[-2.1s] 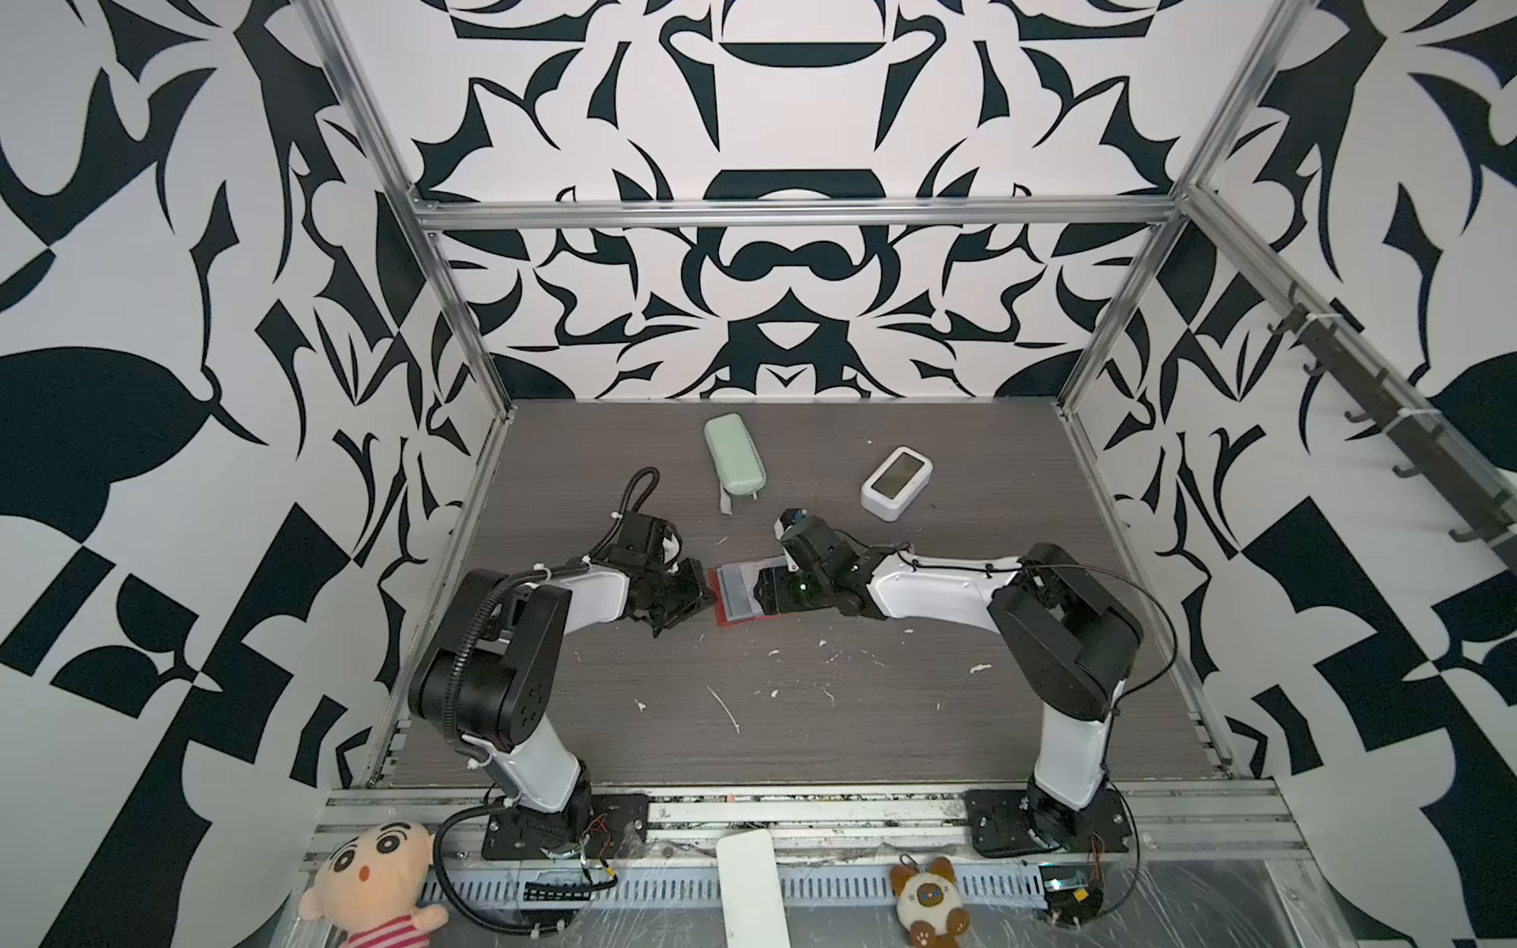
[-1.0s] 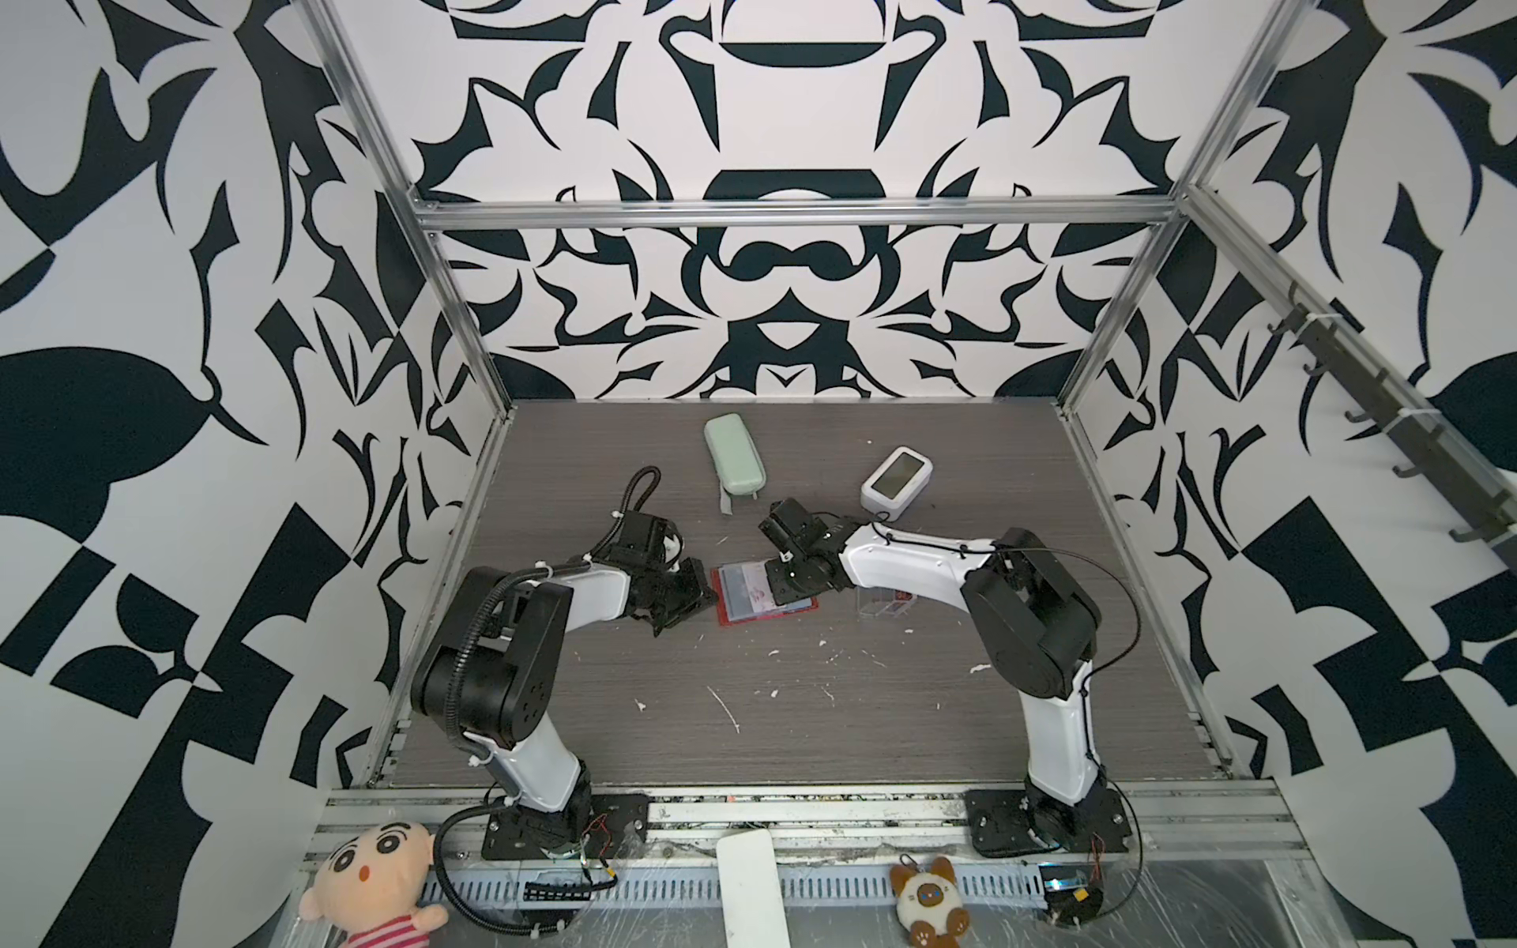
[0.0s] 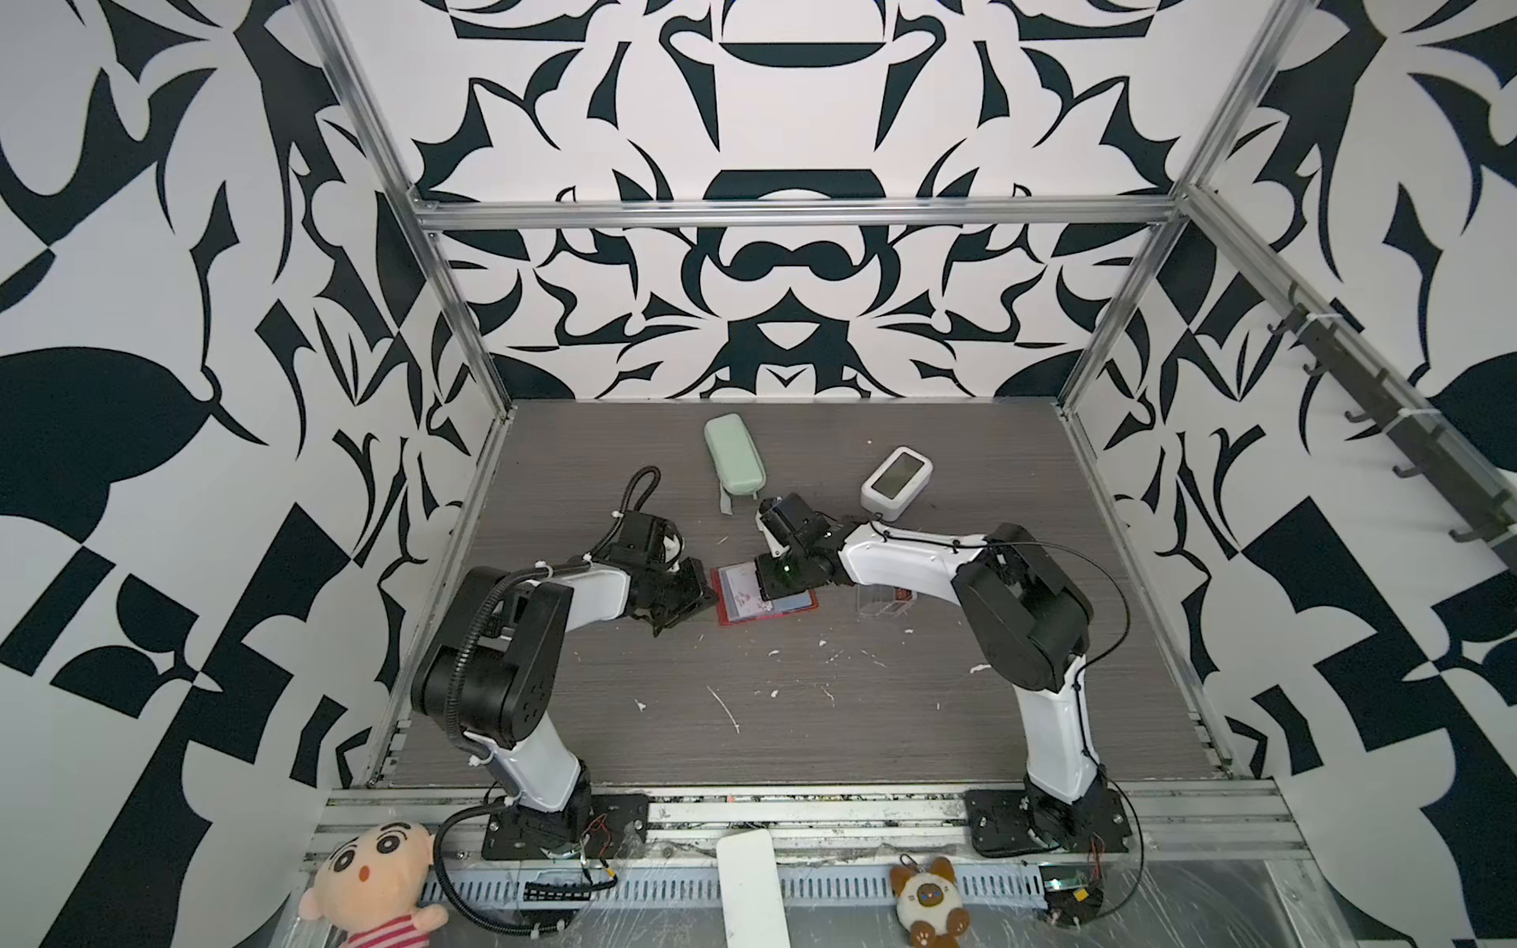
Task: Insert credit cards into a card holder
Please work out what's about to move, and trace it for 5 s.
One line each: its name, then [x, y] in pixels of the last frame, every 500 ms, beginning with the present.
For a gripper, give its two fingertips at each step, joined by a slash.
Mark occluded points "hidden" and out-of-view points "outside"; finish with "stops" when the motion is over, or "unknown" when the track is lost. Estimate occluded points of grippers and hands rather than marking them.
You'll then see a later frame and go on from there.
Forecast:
robot's right gripper: [765, 585]/[765, 585] [760, 586]/[761, 586] [765, 593]/[766, 593] [782, 593]/[782, 592] [780, 596]/[781, 596] [776, 599]/[777, 599] [775, 599]/[776, 599] [772, 602]/[773, 602] [771, 602]/[772, 602] [772, 602]/[773, 601] [782, 578]/[802, 574]

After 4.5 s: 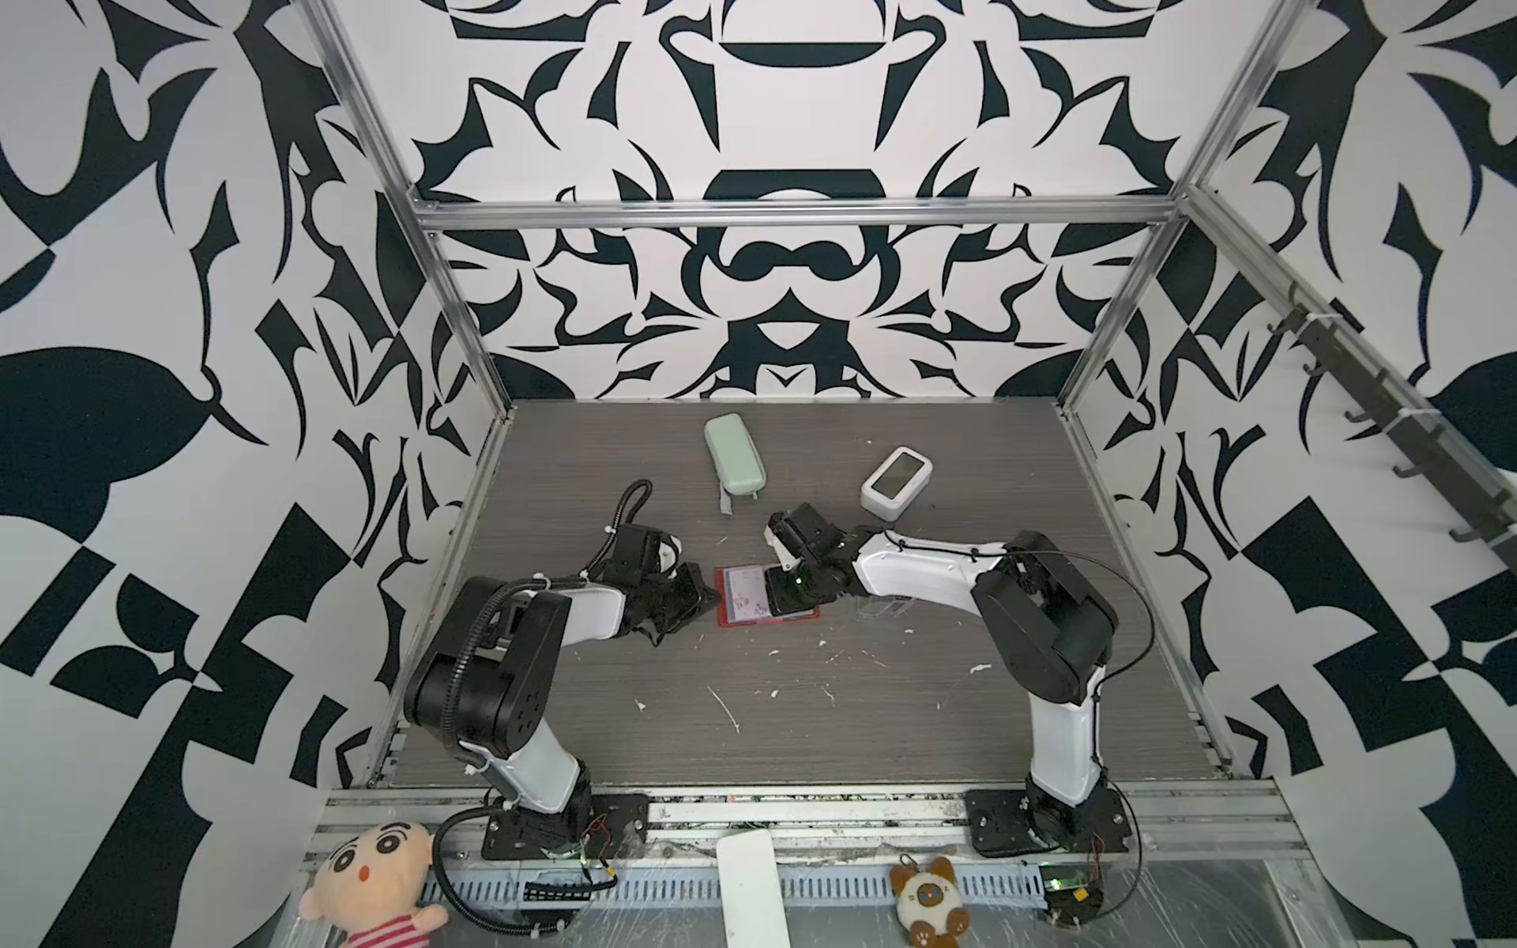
robot's left gripper: [719, 600]/[720, 599] [709, 594]/[710, 593] [707, 597]/[708, 597] [705, 590]/[706, 589] [732, 583]/[736, 582] [752, 589]/[768, 584] [758, 599]/[765, 597] stops
robot's right gripper: [773, 602]/[773, 602] [783, 578]/[805, 573] [785, 591]/[806, 585] [791, 588]/[793, 588] [790, 592]/[791, 592] [790, 590]/[791, 590] [784, 586]/[785, 586] [769, 593]/[772, 593] [758, 587]/[777, 587] [788, 579]/[801, 580] [785, 598]/[799, 599]

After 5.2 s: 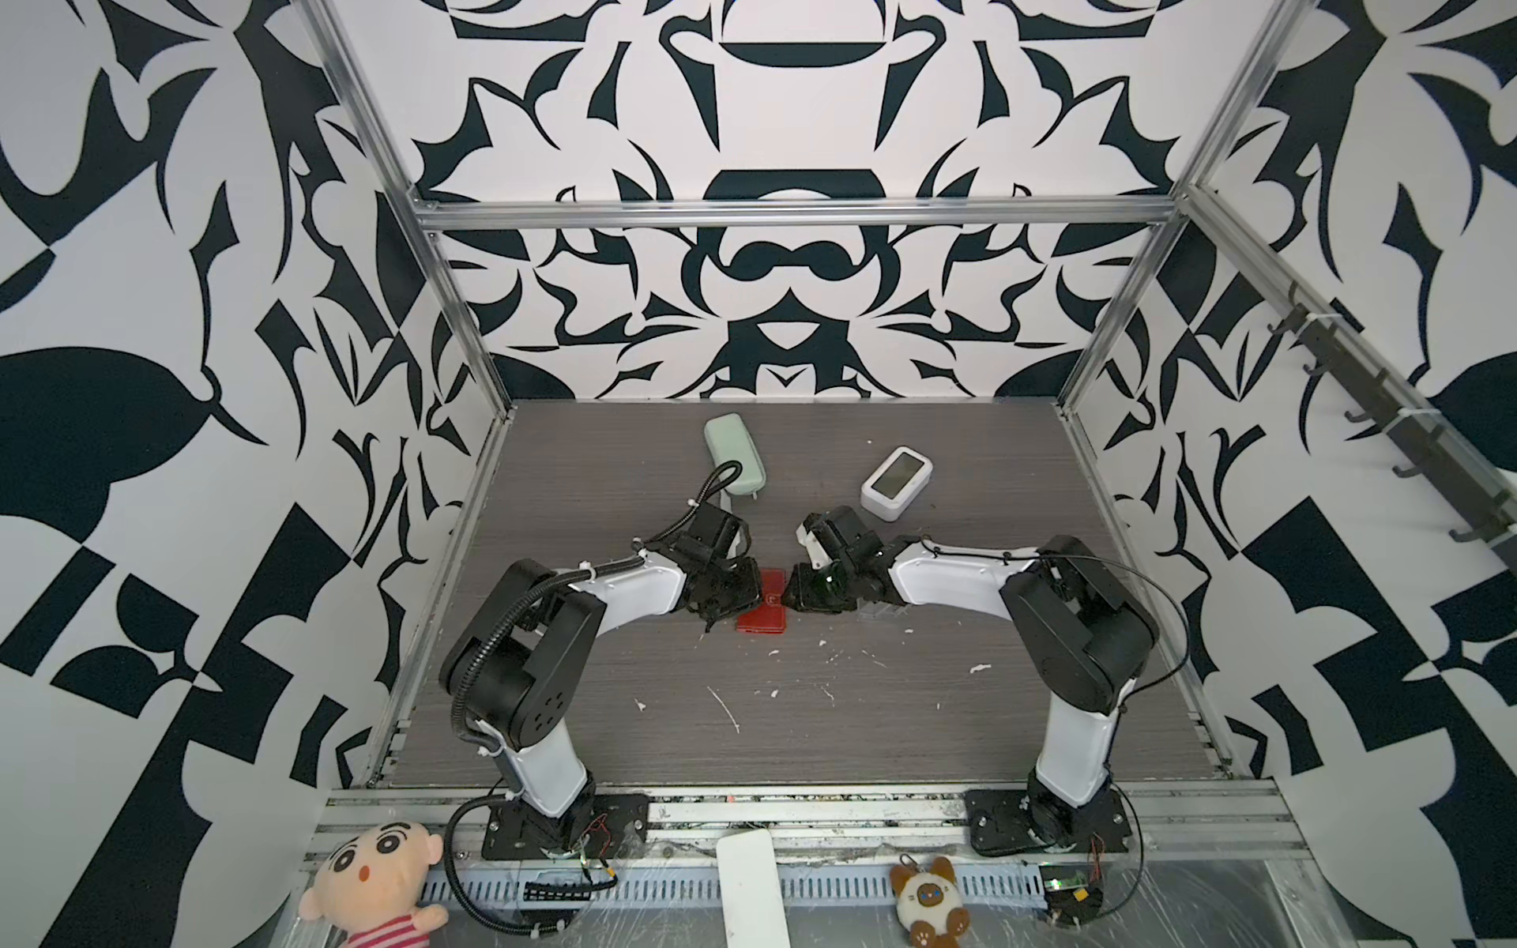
robot's left gripper: [758, 601]/[762, 599] [753, 597]/[765, 593] [759, 592]/[771, 588] [767, 596]/[769, 595] [766, 594]/[767, 594] [764, 594]/[765, 594] [763, 593]/[764, 593] [763, 593]/[764, 593] [765, 595]/[765, 595] [752, 592]/[773, 588] [704, 552]/[738, 550]
robot's right gripper: [782, 601]/[796, 602] [781, 601]/[795, 602] [780, 601]/[794, 602] [780, 601]/[794, 602] [778, 600]/[795, 601] [777, 600]/[796, 601] [780, 590]/[793, 591] [769, 591]/[770, 591] [770, 594]/[771, 594] [783, 586]/[799, 586] [840, 551]/[863, 546]

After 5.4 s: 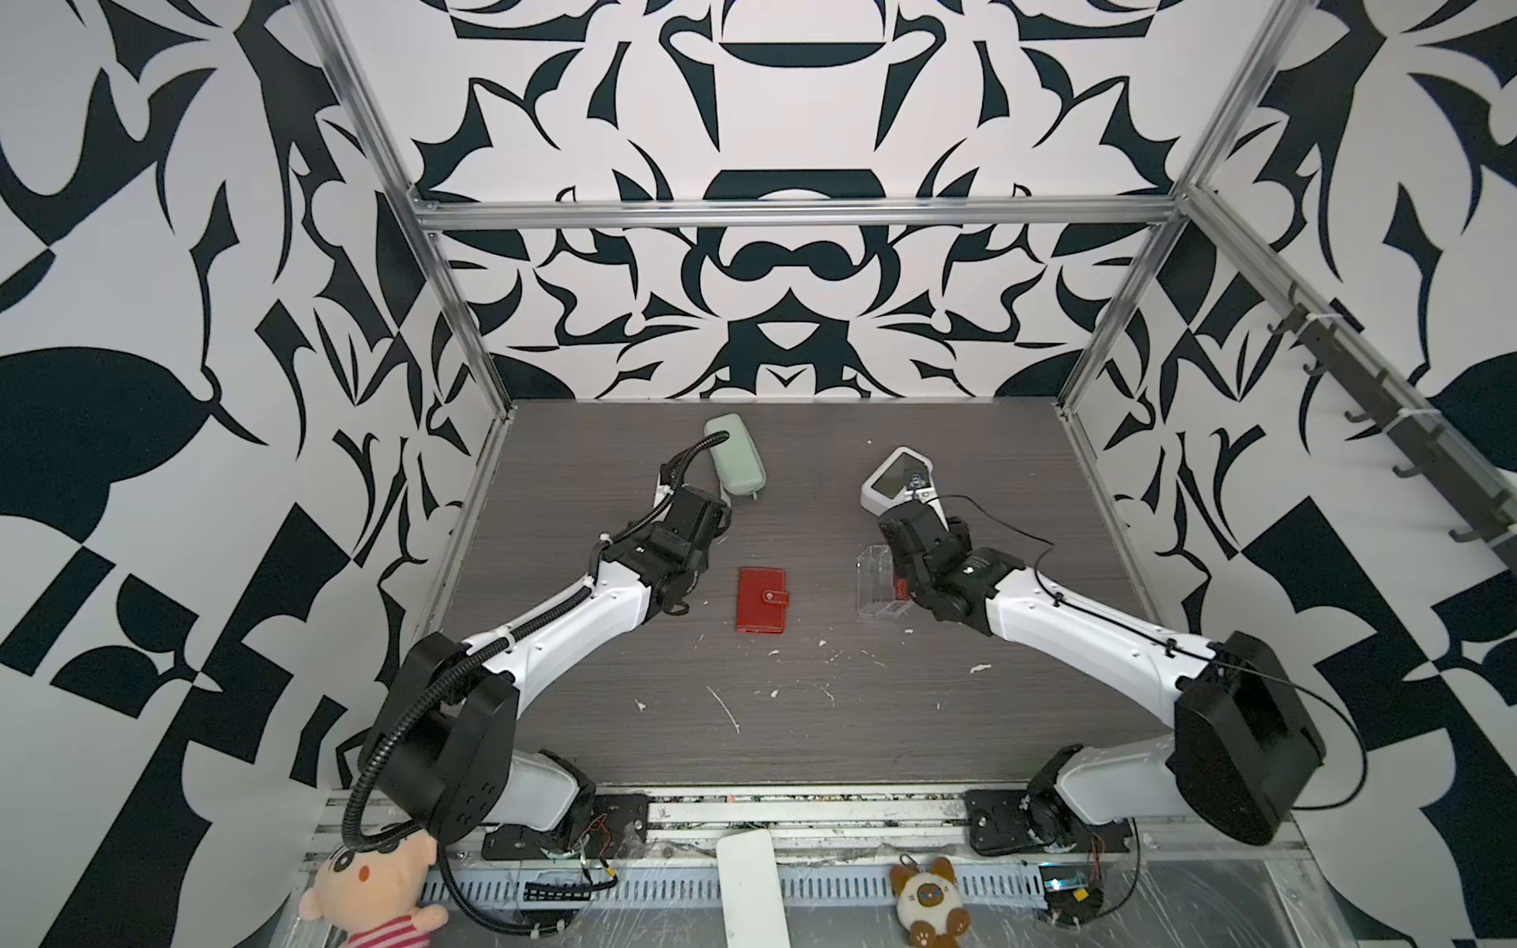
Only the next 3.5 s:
robot's left gripper: [642, 531]/[686, 531] [558, 542]/[606, 534] [534, 553]/[592, 539] [545, 543]/[605, 531] [553, 541]/[613, 533] [544, 541]/[603, 529] stops
robot's right gripper: [917, 527]/[947, 523] [1024, 545]/[1057, 549] [1014, 557]/[1054, 564] [988, 551]/[1031, 555] [974, 543]/[1017, 545] [956, 552]/[1012, 553] [968, 543]/[1029, 549] [968, 543]/[1028, 550]

